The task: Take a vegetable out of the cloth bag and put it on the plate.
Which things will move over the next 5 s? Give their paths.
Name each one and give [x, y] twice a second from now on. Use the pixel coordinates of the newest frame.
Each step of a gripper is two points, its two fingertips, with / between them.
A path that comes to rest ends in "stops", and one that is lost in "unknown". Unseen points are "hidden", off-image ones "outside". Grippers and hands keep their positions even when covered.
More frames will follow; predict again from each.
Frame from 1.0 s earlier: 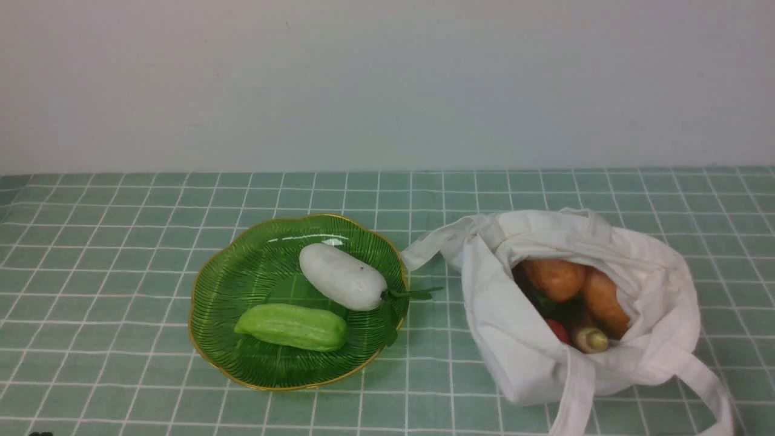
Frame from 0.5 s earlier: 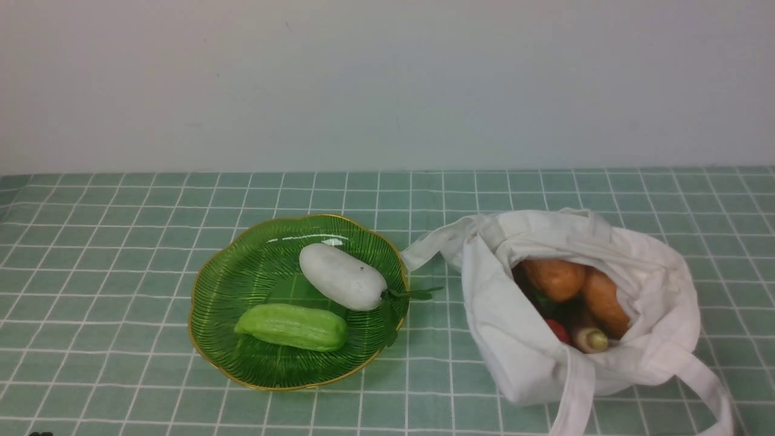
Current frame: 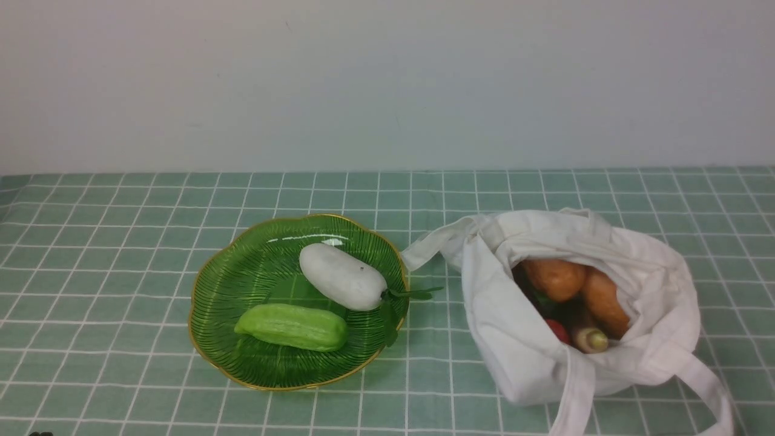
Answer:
purple eggplant: [574, 319] [574, 319] [574, 319] [574, 319] [574, 319] [574, 319] [578, 317] [601, 310] [685, 220] [412, 257] [328, 283]
robot's right gripper: outside outside outside outside [738, 363]/[746, 362] [581, 326]/[618, 310] [589, 345]/[617, 333] [617, 311]/[637, 302] [741, 243]/[766, 232] [480, 262]/[492, 249] [336, 280]/[350, 270]

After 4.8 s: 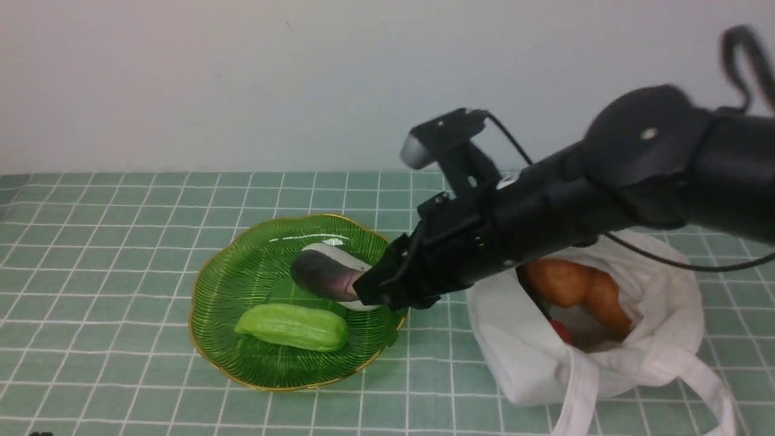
purple eggplant: [332, 276] [323, 294] stops
robot's right gripper: [362, 288]/[376, 276] [333, 303]/[355, 284] [375, 213]/[413, 177] [641, 49]/[642, 49] outside outside outside outside outside stops

